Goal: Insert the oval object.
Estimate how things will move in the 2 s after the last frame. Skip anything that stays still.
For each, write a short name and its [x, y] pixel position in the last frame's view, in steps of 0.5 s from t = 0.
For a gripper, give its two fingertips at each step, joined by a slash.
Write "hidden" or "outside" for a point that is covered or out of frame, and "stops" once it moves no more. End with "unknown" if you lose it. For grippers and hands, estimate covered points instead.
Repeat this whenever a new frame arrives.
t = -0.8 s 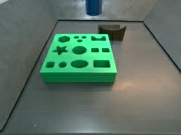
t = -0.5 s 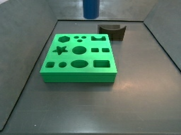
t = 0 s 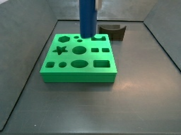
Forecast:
blue oval peg: [88, 16] [88, 27] [92, 35] [81, 48] [74, 52]
robot gripper: [98, 9]/[83, 6] [96, 27]/[84, 20] [97, 37]/[89, 29] [84, 52]/[81, 42] [72, 57]/[75, 47]

